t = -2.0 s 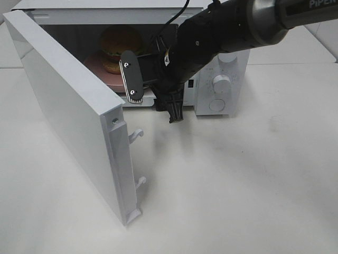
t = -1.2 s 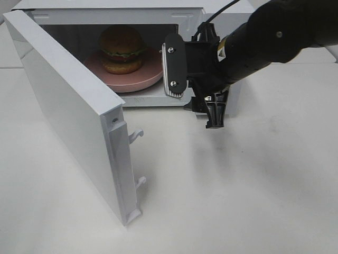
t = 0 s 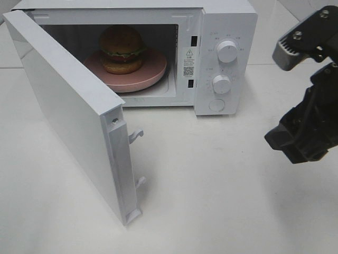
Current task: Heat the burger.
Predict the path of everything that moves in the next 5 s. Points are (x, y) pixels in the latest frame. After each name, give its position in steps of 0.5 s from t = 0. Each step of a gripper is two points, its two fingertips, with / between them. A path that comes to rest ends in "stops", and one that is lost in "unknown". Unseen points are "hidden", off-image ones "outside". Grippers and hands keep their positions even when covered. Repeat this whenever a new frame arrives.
right gripper: (266, 138)/(292, 71) (330, 153)/(337, 106) outside outside outside outside outside outside outside outside outside

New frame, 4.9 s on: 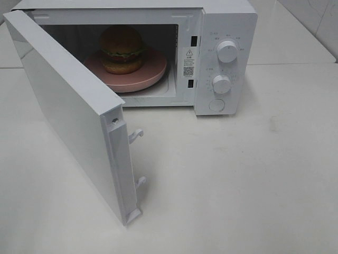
white microwave door: (73, 110) (73, 110) (73, 110) (73, 110) (73, 110) (73, 110) (82, 104) (103, 85) (110, 74) (111, 68) (111, 65)
left gripper: outside outside outside outside outside (20, 78)/(23, 84) (50, 72)/(53, 78) (87, 63)/(90, 69) (120, 56)/(123, 60) (143, 50)/(147, 53) (158, 45)/(162, 48)

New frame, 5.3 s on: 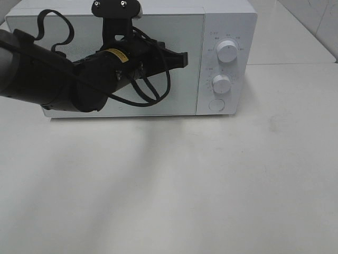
left gripper: (160, 44)/(163, 47) (152, 90)/(156, 93) (145, 136)/(149, 139) (104, 162)/(108, 164) (30, 160)/(33, 161) outside outside outside outside outside outside

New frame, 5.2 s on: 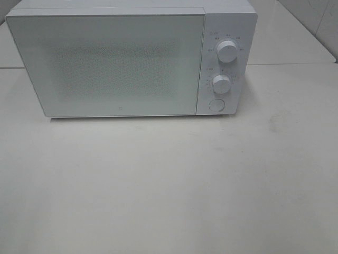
right gripper: outside outside outside outside outside (317, 55)/(337, 51) (299, 65)/(327, 61) (269, 82)/(310, 77) (244, 98)/(292, 95) (218, 98)/(266, 95) (200, 92)/(248, 89)

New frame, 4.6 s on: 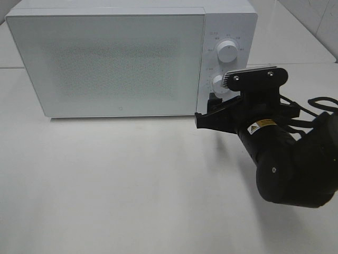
right gripper: (212, 97)/(261, 94) (197, 91)/(245, 88) (200, 86)/(246, 84) (203, 85)/(249, 84) (201, 87)/(246, 86) (201, 85)/(244, 84) (207, 83)/(237, 83) (211, 82)/(232, 83) (212, 81)/(231, 85) (215, 78)/(228, 89) (219, 75)/(223, 92)

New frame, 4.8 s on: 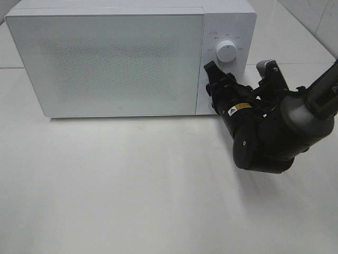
right gripper: (218, 75)/(225, 92) (221, 74)/(221, 93) (223, 74)/(219, 93) (223, 74)/(219, 93) (223, 74)/(220, 96) (224, 73)/(223, 102) (222, 79)/(223, 106) (209, 110)/(217, 102) (223, 128)/(231, 102) (262, 124)/(274, 93) outside

